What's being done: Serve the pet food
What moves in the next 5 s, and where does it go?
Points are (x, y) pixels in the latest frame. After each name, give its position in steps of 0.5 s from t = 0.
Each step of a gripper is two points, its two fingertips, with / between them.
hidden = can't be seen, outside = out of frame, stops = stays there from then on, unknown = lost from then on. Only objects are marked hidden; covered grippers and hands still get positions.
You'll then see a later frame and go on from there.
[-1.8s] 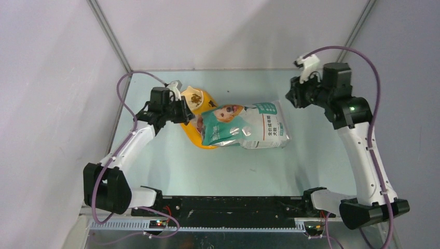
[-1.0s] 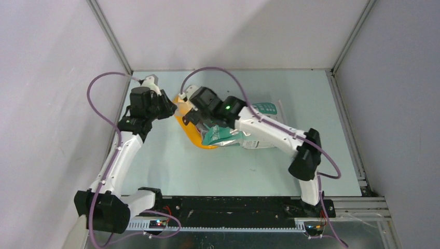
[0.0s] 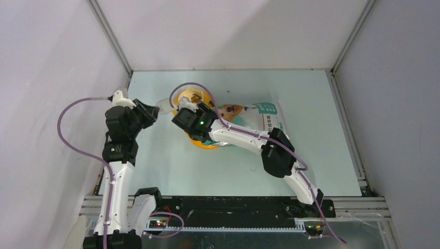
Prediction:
teal pet food bag: (244, 126) (248, 125) (260, 115) (264, 114) (265, 113) (265, 114) (263, 116) (260, 119) (257, 119) (256, 117) (257, 116)
clear plastic scoop: (162, 107) (164, 106) (187, 106) (214, 92) (235, 78) (248, 90) (248, 100) (241, 110) (236, 114) (239, 112) (242, 110)
robot's left gripper: (154, 109)/(157, 108) (156, 109)/(158, 108) (175, 107)/(177, 106) (198, 88)/(199, 89) (223, 77)/(225, 79) (236, 86)/(238, 89) (250, 87)/(253, 89) (237, 107)/(240, 107) (236, 104)/(239, 104) (242, 103)/(245, 103) (241, 118)/(243, 119)
robot's right gripper: (208, 122)/(216, 112) (219, 116)/(219, 116) (250, 92)/(250, 92) (263, 89)/(263, 89) (265, 89)/(265, 89) (265, 92)/(265, 92) (263, 93)/(263, 93) (242, 108)/(242, 108) (235, 105)/(235, 105) (243, 101)/(243, 101) (242, 106)/(242, 106)

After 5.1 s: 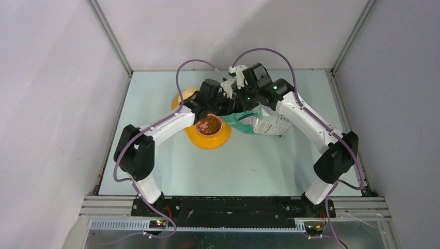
teal pet food bag: (257, 116) (254, 114) (250, 114) (249, 113) (249, 113) (254, 109) (255, 108) (258, 106) (265, 101) (271, 100) (275, 99)
clear plastic scoop: (243, 110) (243, 109) (239, 106) (237, 103) (229, 99) (228, 91) (226, 87) (221, 82) (210, 76) (189, 80) (178, 95)
robot's left gripper: (241, 118)/(243, 119) (240, 117)/(241, 116) (235, 115)/(236, 113) (230, 107)/(232, 107) (220, 102)/(223, 101) (205, 90)/(206, 89) (203, 88)/(203, 86) (201, 86)/(201, 83) (192, 77)/(192, 74) (172, 82)/(171, 80) (166, 99)/(167, 97)
robot's right gripper: (242, 106)/(242, 106) (238, 107)/(238, 107) (236, 104)/(236, 104) (238, 100)/(238, 100) (241, 100)/(241, 100) (255, 93)/(255, 93) (258, 92)/(258, 92) (264, 89)/(264, 89) (285, 80)/(285, 80) (293, 76)/(293, 76) (295, 78)/(295, 78)

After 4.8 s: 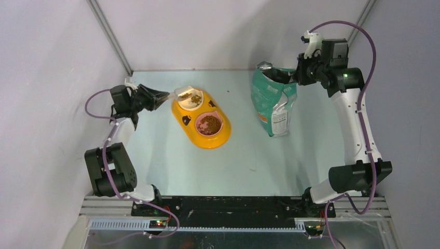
teal pet food bag: (274, 99) (277, 99) (278, 99) (272, 103) (265, 107) (260, 111) (256, 114) (252, 117) (255, 116) (259, 114) (267, 111)
clear plastic scoop: (179, 94) (174, 97) (178, 96) (197, 92) (217, 89) (231, 93) (227, 103) (225, 110) (236, 110) (235, 106) (238, 100)
robot's left gripper: (167, 96)/(168, 94) (162, 97)/(164, 95) (172, 91)/(175, 90) (178, 85)/(182, 85) (200, 67)/(202, 69) (214, 89)/(216, 91) (214, 101)/(217, 102) (219, 105)/(222, 105) (233, 110)/(235, 110) (230, 103)/(232, 102) (221, 96)/(223, 94)
robot's right gripper: (295, 76)/(295, 76) (296, 79)/(296, 79) (296, 79)/(296, 79) (294, 71)/(294, 71) (268, 81)/(268, 81) (256, 90)/(256, 90) (240, 100)/(240, 100) (230, 105)/(230, 105) (232, 109)/(232, 109) (244, 104)/(244, 104) (257, 98)/(257, 98)

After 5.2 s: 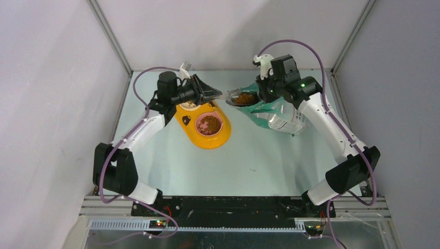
teal pet food bag: (270, 110) (275, 107) (280, 104) (284, 102) (290, 99) stops
clear plastic scoop: (239, 98) (243, 93) (260, 87) (251, 77) (229, 71) (193, 77) (178, 89) (175, 97) (177, 99) (181, 99) (200, 122)
robot's left gripper: (220, 95)/(221, 93) (221, 91)/(221, 89) (239, 87)/(239, 84) (236, 82)/(235, 79) (212, 74)/(210, 72) (176, 82)/(176, 80) (166, 94)/(166, 92) (162, 96)/(164, 94) (172, 97)/(174, 96) (176, 96)/(179, 96) (183, 98)/(186, 99)
robot's right gripper: (261, 96)/(261, 96) (272, 93)/(272, 93) (286, 86)/(286, 86) (291, 84)/(291, 84) (312, 79)/(312, 79) (311, 81)/(311, 81) stops

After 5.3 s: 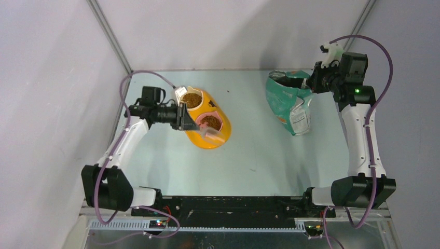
teal pet food bag: (289, 100) (289, 100) (289, 100) (289, 100) (289, 100) (289, 100) (284, 107) (278, 117) (276, 117) (276, 116) (271, 117)
clear plastic scoop: (210, 134) (214, 158) (213, 162) (211, 162) (198, 166) (170, 167) (156, 166) (150, 165) stops
robot's left gripper: (197, 127)/(199, 128) (201, 149)/(203, 148) (197, 153)/(201, 151) (192, 153)/(198, 151) (184, 154)/(193, 150) (164, 147)/(178, 145) (173, 128)/(186, 129) (189, 116)/(198, 124) (238, 101)/(243, 115) (257, 104)/(265, 118) (256, 113)/(256, 113)
robot's right gripper: (308, 82)/(308, 82) (308, 82)/(308, 82) (308, 82)/(308, 82) (308, 82)/(308, 82) (308, 82)/(308, 82) (308, 82)/(308, 82) (303, 83)/(303, 83) (278, 104)/(278, 104) (275, 100)/(275, 100) stops

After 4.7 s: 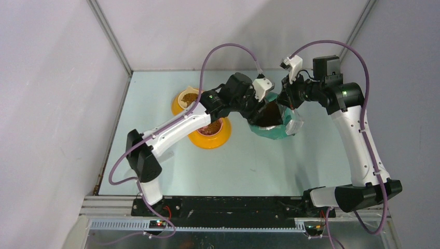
teal pet food bag: (275, 116) (268, 118) (262, 120) (256, 121) (257, 122) (259, 122) (261, 121) (263, 121) stops
robot's left gripper: (255, 107)/(261, 114) (255, 116)/(255, 116) (250, 106)/(250, 106) (251, 106)/(251, 106) (248, 104)/(254, 105) (222, 87)/(227, 101) (249, 97)/(249, 103) (236, 90)/(236, 90) (240, 93)/(242, 106) (253, 100)/(252, 112) (251, 97)/(251, 97)
robot's right gripper: (275, 101)/(275, 101) (272, 101)/(272, 101) (277, 93)/(281, 85) (273, 115)/(277, 102) (270, 106)/(270, 106) (285, 107)/(285, 107) (286, 105)/(286, 105) (292, 101)/(292, 101) (290, 100)/(299, 91) (278, 114)/(285, 100) (281, 105)/(281, 105)

